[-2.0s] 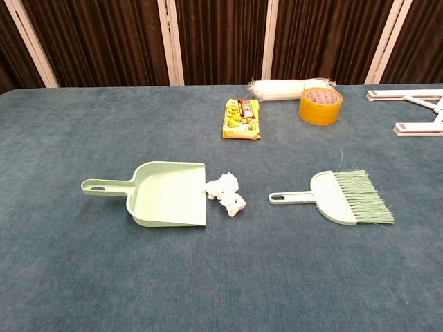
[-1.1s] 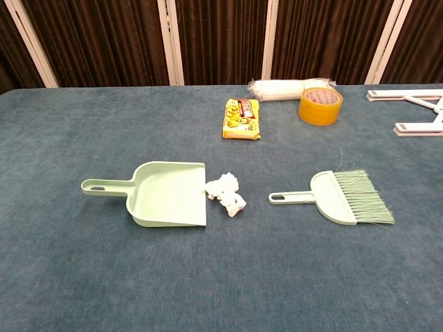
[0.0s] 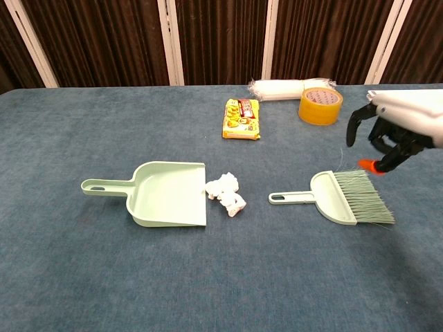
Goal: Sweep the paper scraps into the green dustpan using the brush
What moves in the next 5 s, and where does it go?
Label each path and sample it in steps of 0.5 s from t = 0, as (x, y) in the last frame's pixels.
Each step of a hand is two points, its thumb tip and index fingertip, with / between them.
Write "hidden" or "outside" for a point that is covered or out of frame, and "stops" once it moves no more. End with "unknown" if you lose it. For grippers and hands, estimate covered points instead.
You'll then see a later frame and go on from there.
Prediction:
green hand brush: (341, 198) (341, 198) (341, 198) (341, 198) (341, 198) (341, 198) (342, 198) (338, 190) (328, 170) (325, 158) (324, 152)
left robot hand: outside outside outside outside outside outside outside outside outside (27, 159)/(60, 108) (78, 177)/(98, 149)
right robot hand: (361, 163)/(350, 144) (324, 196)/(314, 177) (311, 207)/(305, 191) (304, 208)/(301, 194) (302, 204)/(295, 186) (302, 207)/(294, 187) (303, 208)/(297, 192) (303, 191)/(299, 176) (307, 159)/(302, 145) (314, 139)/(308, 127) (321, 129)/(315, 119)

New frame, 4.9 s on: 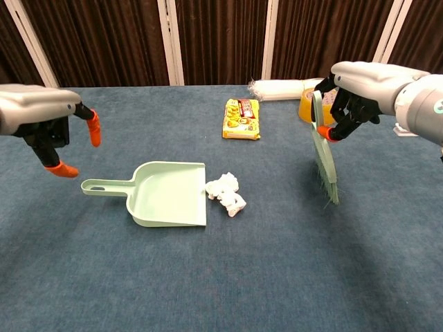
green dustpan: (159, 193) (159, 193) (160, 194) (163, 193) (169, 195) (174, 197) (180, 199) (193, 201) (196, 200) (200, 202) (206, 204)
green hand brush: (324, 152) (326, 152) (326, 152) (330, 152) (342, 151) (331, 162) (310, 176) (270, 179) (237, 161) (263, 166) (269, 180)
crumpled white paper scrap: (223, 185) (223, 185) (223, 185) (224, 185) (226, 184) (227, 184) (229, 183) (235, 183) (209, 190) (205, 198) (211, 200)
crumpled white paper scrap: (233, 203) (233, 203) (233, 203) (235, 203) (238, 203) (239, 202) (240, 201) (242, 201) (227, 203) (228, 208) (235, 209)
left robot hand: (75, 173)/(96, 144) (91, 191)/(107, 167) (97, 199)/(109, 181) (102, 193)/(112, 178) (108, 193)/(118, 178) (114, 194)/(123, 179) (120, 195)/(129, 181) (132, 198)/(141, 184) (136, 197)/(144, 183) (140, 199)/(148, 185) (145, 203)/(153, 188)
right robot hand: (319, 129)/(314, 119) (327, 130)/(321, 120) (327, 130)/(321, 121) (332, 129)/(327, 120) (345, 127)/(339, 118) (333, 138)/(326, 128) (300, 154)/(293, 144) (257, 155)/(253, 145) (230, 129)/(226, 121) (257, 134)/(253, 126) (258, 151)/(253, 142)

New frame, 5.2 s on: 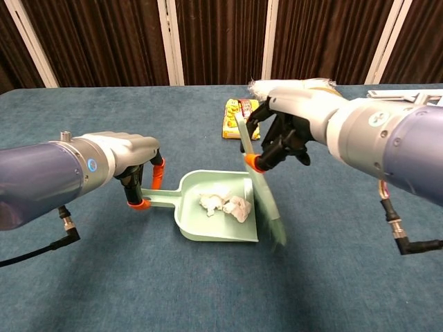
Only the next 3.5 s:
green hand brush: (262, 185) (229, 172) (247, 149) (303, 129) (367, 113) (422, 107) (420, 141) (389, 191)
crumpled white paper scrap: (215, 200) (208, 196) (197, 195) stops
crumpled white paper scrap: (237, 208) (216, 218) (199, 222) stops
left robot hand: (147, 204)/(155, 190) (151, 203)/(159, 189) (147, 211)/(157, 186) (126, 193)/(141, 152) (95, 153)/(116, 97) (40, 129)/(65, 66) outside outside
right robot hand: (247, 158)/(243, 149) (218, 136)/(217, 130) (240, 111)/(238, 105) (298, 95)/(295, 88) (364, 83)/(359, 76) (421, 95)/(418, 86) (434, 131)/(423, 97) (419, 158)/(401, 89)

